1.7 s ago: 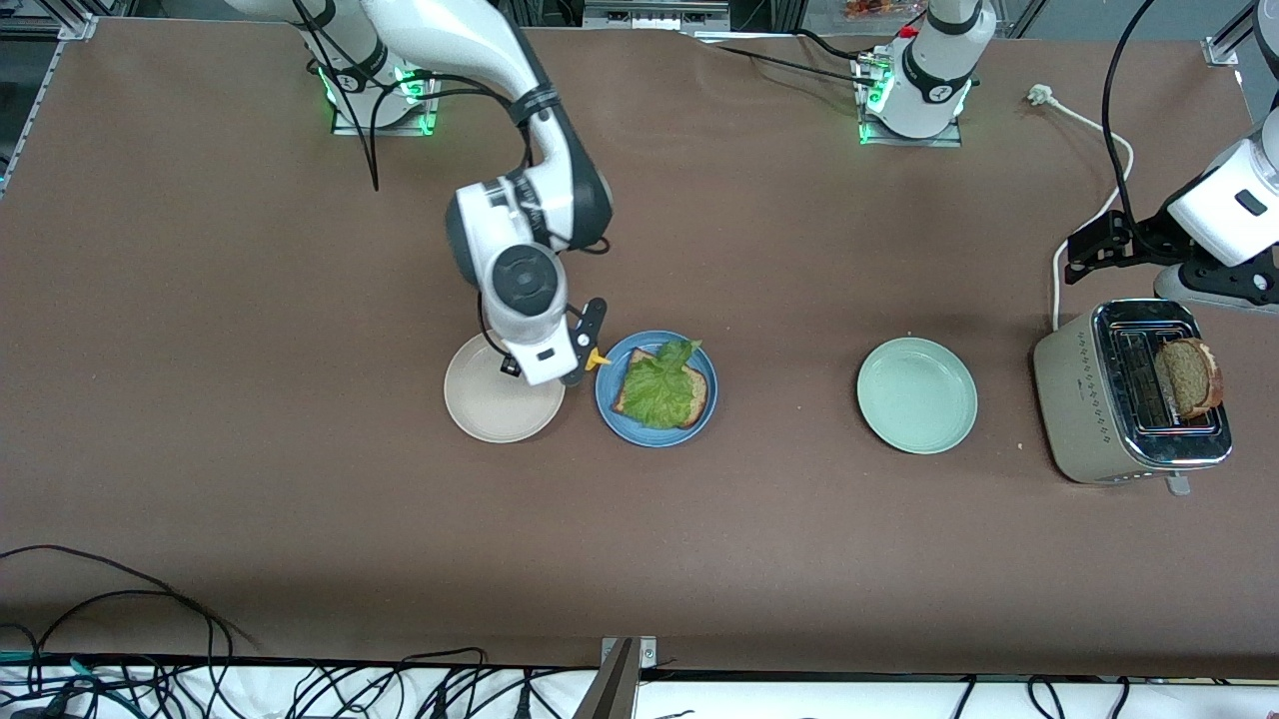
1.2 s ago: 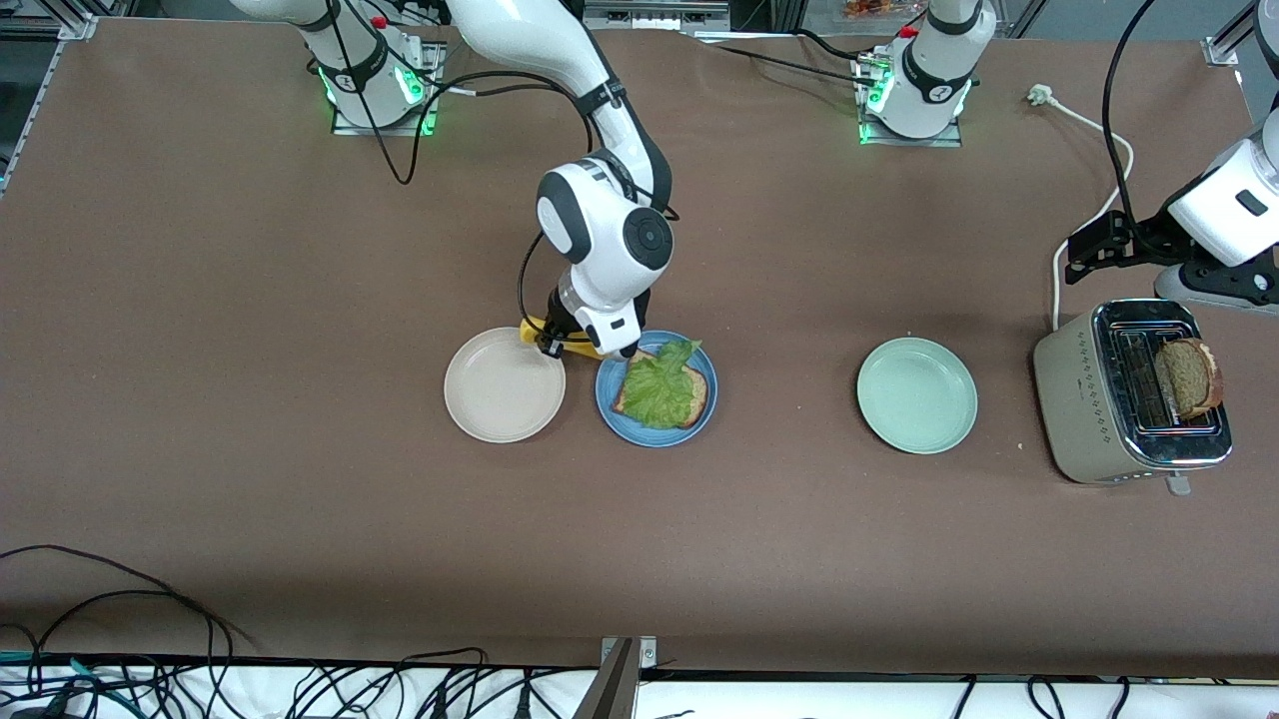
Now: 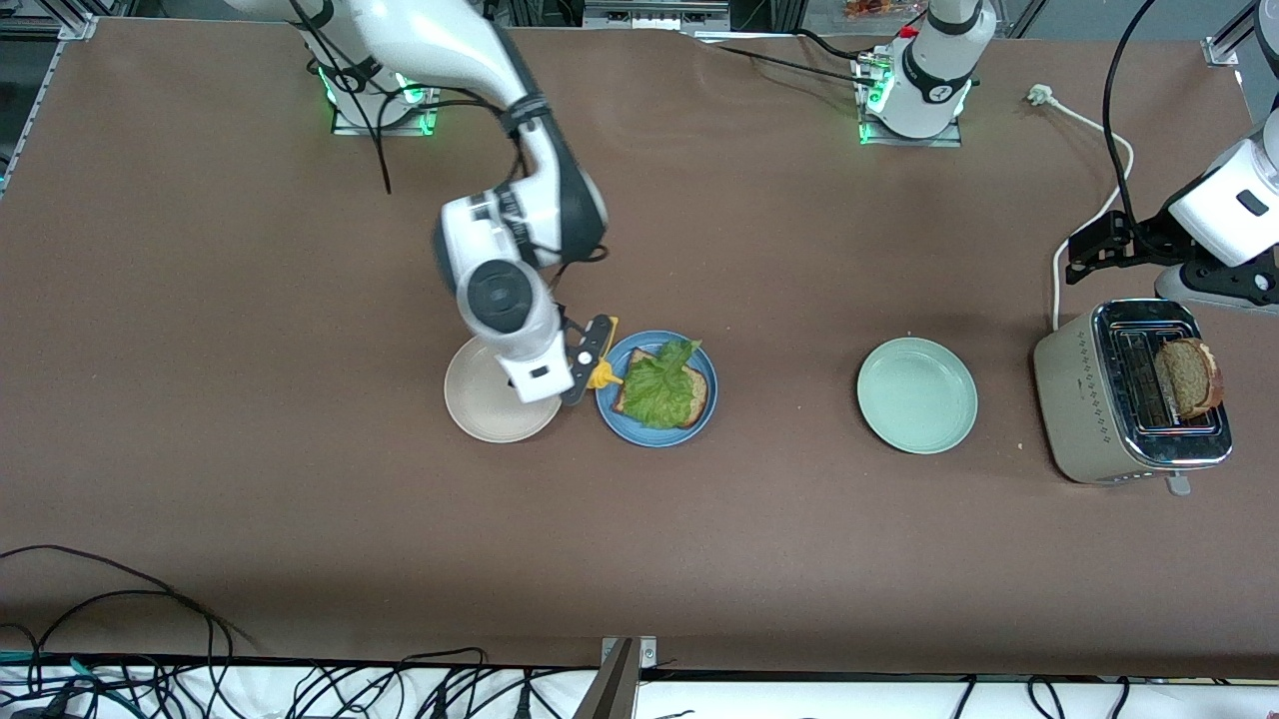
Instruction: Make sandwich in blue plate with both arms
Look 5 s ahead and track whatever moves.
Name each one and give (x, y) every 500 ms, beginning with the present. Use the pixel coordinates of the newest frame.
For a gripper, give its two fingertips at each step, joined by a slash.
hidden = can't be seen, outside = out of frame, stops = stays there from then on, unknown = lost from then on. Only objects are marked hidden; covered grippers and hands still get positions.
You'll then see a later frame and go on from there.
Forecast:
yellow mustard bottle: (586, 373) (527, 385) (424, 382) (405, 380) (394, 383) (386, 387) stops
robot's right gripper: (540, 362)/(545, 351) (502, 380)/(505, 368) (429, 382)/(428, 369) (413, 386)/(411, 374) (420, 386)/(417, 376) (415, 394)/(412, 384) (398, 402)/(396, 392) (397, 415)/(392, 386) (299, 420)/(293, 366) (214, 399)/(231, 341) (173, 333)/(224, 297)

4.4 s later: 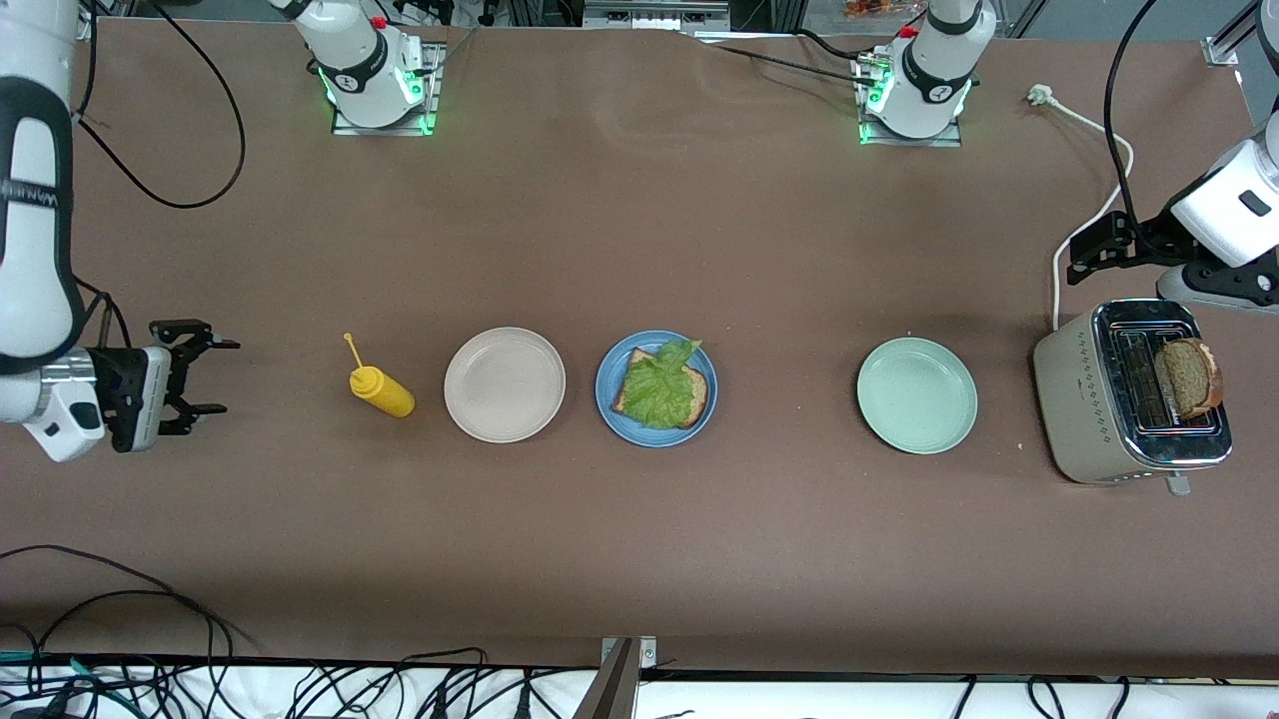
robot's left gripper: (1072, 277)/(1154, 291) (1072, 277)/(1154, 291) (1072, 277)/(1154, 291) (1072, 278)/(1154, 291) (1072, 278)/(1154, 291) (1072, 278)/(1154, 291) (1074, 278)/(1156, 292) (1155, 300)/(1239, 303) (1202, 372)/outside (1178, 393)/(1249, 387) (1184, 381)/(1225, 382)
robot's right gripper: (224, 405)/(236, 347) (180, 346)/(226, 306) (144, 287)/(215, 260) (135, 298)/(208, 273) (137, 285)/(214, 269) (106, 283)/(183, 272) (102, 279)/(180, 271) (95, 278)/(173, 270) (85, 277)/(164, 270) (76, 274)/(155, 268) (72, 272)/(151, 266)

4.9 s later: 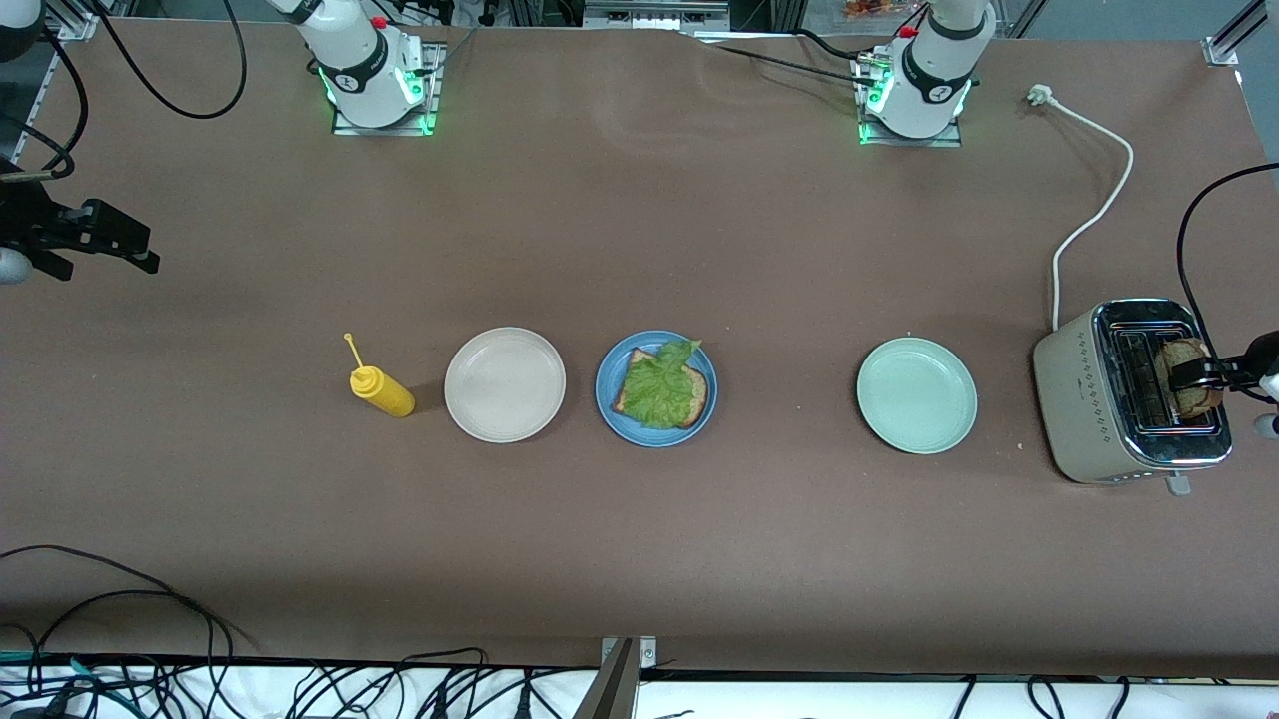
toasted bread slice: (1187, 377) (1187, 377) (1162, 364) (1134, 348) (1064, 334) (915, 331) (797, 346) (723, 373) (685, 372) (656, 372) (660, 373)
robot's left gripper: (1174, 384)/(1229, 384) (1194, 380)/(1205, 380) (1202, 370)/(1209, 371) (1210, 334)/(1217, 335) (1097, 325)/(1104, 328) (933, 318)/(938, 322) (811, 342)/(815, 346) (750, 374)/(753, 377) (711, 376)/(713, 378) (683, 376)/(685, 379) (695, 377)/(709, 395)

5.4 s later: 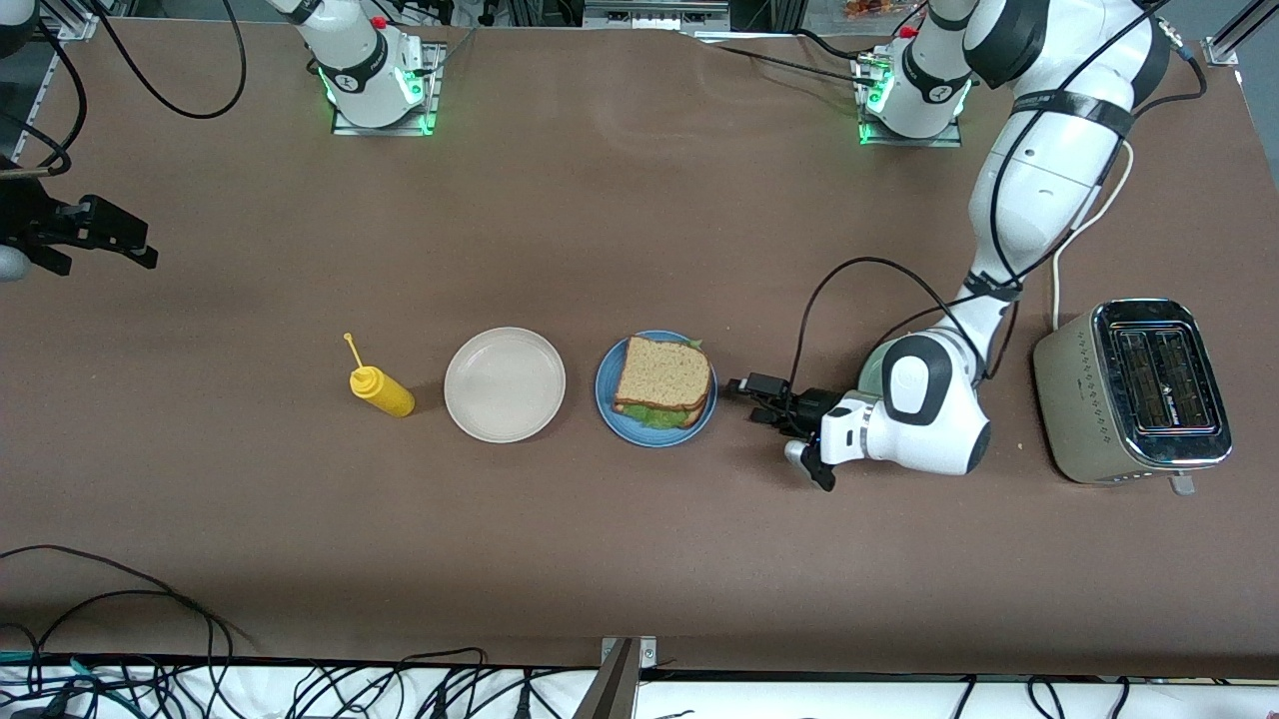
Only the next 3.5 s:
robot's left gripper: (729, 385)/(750, 411) (814, 397)/(849, 428) (891, 388)/(940, 424) (973, 350)/(1032, 387) (1033, 315)/(1103, 350) (1073, 227)/(1156, 262) (1046, 219)/(1125, 246) unknown
robot's right gripper: (70, 267)/(150, 261) (65, 264)/(144, 258) (52, 260)/(133, 255) (47, 259)/(128, 255) (43, 258)/(124, 254) stops

